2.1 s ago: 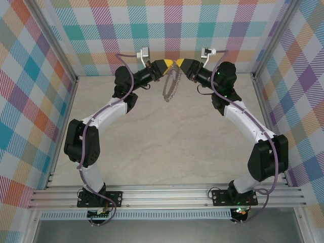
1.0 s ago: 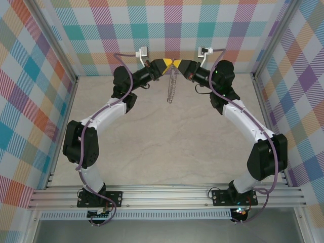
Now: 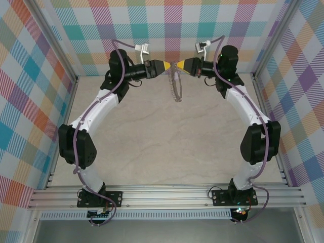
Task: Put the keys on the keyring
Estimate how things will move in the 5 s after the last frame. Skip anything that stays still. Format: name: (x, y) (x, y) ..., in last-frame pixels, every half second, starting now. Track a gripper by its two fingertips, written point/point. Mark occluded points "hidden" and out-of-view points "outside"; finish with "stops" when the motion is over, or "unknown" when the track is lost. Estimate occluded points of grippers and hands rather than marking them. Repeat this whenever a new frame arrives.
robot's left gripper: (167, 66)/(169, 65) (170, 66)/(171, 65) (169, 67)/(170, 66) (164, 61)/(166, 61) (168, 63)/(169, 62) (170, 64)/(171, 63) (169, 65)/(171, 65) (170, 66)/(172, 65) (171, 66)/(172, 66) (175, 67)/(175, 67) (176, 69)/(176, 69)
robot's right gripper: (178, 65)/(178, 65) (176, 66)/(176, 67) (176, 66)/(176, 67) (176, 66)/(176, 66) (174, 67)/(174, 67) (172, 67)/(172, 67) (172, 67)/(172, 67) (172, 67)/(172, 67) (172, 66)/(172, 66) (181, 69)/(182, 71) (181, 76)/(183, 77)

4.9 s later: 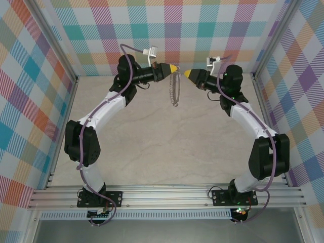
robot's right gripper: (185, 73)/(186, 75) (177, 80)/(178, 80) (177, 81)/(177, 81) (170, 83)/(170, 83) (169, 85)/(170, 85) (185, 87)/(189, 87) (185, 69)/(186, 70) (185, 66)/(186, 66) (181, 68)/(182, 68) stops

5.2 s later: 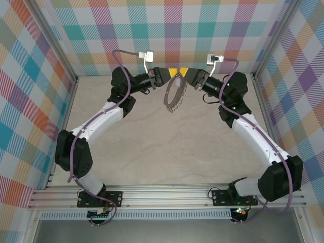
robot's left gripper: (177, 71)/(177, 71) (177, 70)/(177, 70) (176, 69)/(176, 69) (176, 69)/(176, 69) (176, 70)/(176, 70) (172, 69)/(173, 71) (167, 60)/(168, 62) (170, 66)/(171, 68) (171, 68)/(172, 69) (173, 70)/(174, 71) (175, 70)/(175, 70)

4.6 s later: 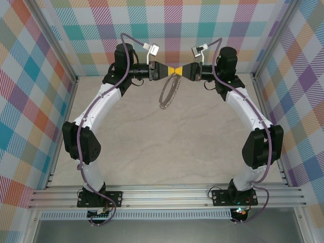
large metal keyring with small rings: (170, 90) (173, 89) (177, 88) (174, 86) (175, 83) (177, 85) (174, 86) (170, 83) (168, 83) (173, 87) (174, 90)
key with lilac tag: (176, 81) (177, 81) (178, 81) (177, 77) (177, 76) (178, 75) (179, 75) (174, 77) (171, 77) (175, 79) (176, 81)
robot's left gripper: (173, 70)/(174, 71) (175, 70)/(175, 70) (177, 71)/(177, 71) (175, 65)/(175, 65) (176, 64)/(176, 64) (177, 64)/(177, 64) (176, 64)/(176, 64) (176, 66)/(176, 66) (175, 67)/(175, 67) (175, 67)/(175, 67) (175, 70)/(175, 70)
robot's right gripper: (176, 71)/(176, 71) (176, 71)/(176, 71) (181, 73)/(182, 74) (185, 80)/(189, 81) (177, 83)/(184, 82) (177, 76)/(183, 74) (177, 78)/(177, 78) (173, 81)/(173, 81) (169, 82)/(169, 82) (177, 85)/(180, 85) (183, 74)/(185, 74)

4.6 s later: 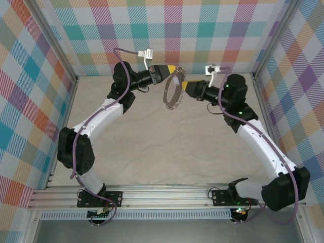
large metal keyring with small rings: (174, 89) (174, 90) (175, 91) (174, 90) (172, 88) (176, 88) (174, 94) (178, 96) (180, 97) (177, 96) (171, 97)
key with lilac tag: (176, 80) (175, 81) (175, 83) (175, 82) (176, 80) (177, 81) (179, 86) (180, 84) (181, 82) (180, 80) (181, 84)
robot's left gripper: (175, 68)/(175, 68) (175, 71)/(175, 71) (175, 71)/(175, 71) (176, 70)/(176, 70) (177, 70)/(177, 70) (177, 70)/(177, 70) (177, 76)/(177, 76) (176, 76)/(176, 76) (176, 77)/(176, 77) stops
robot's right gripper: (183, 83)/(186, 83) (182, 73)/(184, 73) (181, 80)/(183, 81) (181, 87)/(184, 85) (173, 84)/(176, 82) (174, 86)/(174, 85) (178, 91)/(178, 91) (176, 91)/(176, 91) (181, 84)/(181, 84) (180, 83)/(180, 83) (181, 90)/(181, 90)

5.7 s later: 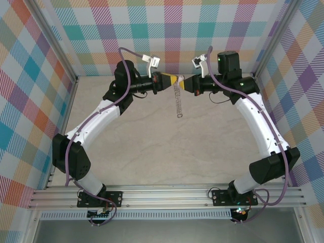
large metal keyring with small rings: (178, 97) (172, 97) (174, 98) (174, 98) (175, 98) (172, 100) (166, 103) (160, 112) (162, 116) stops
key with lilac tag: (181, 80) (180, 84) (180, 83) (179, 83) (177, 83) (175, 90) (172, 102) (169, 125) (166, 132) stops
robot's left gripper: (176, 78)/(176, 78) (176, 78)/(176, 78) (176, 78)/(176, 78) (176, 79)/(176, 79) (170, 77)/(174, 78) (141, 82)/(152, 80) (136, 80)/(147, 78) (137, 86)/(147, 83) (138, 89)/(147, 86) (136, 95)/(146, 92) (101, 104)/(120, 102)
robot's right gripper: (181, 84)/(181, 84) (180, 89)/(181, 89) (180, 88)/(181, 88) (181, 83)/(181, 83) (179, 84)/(179, 84) (174, 88)/(174, 88) (168, 89)/(169, 89) (169, 126)/(169, 126) (167, 133)/(169, 134) (176, 122)/(188, 123) (209, 107)/(227, 110)

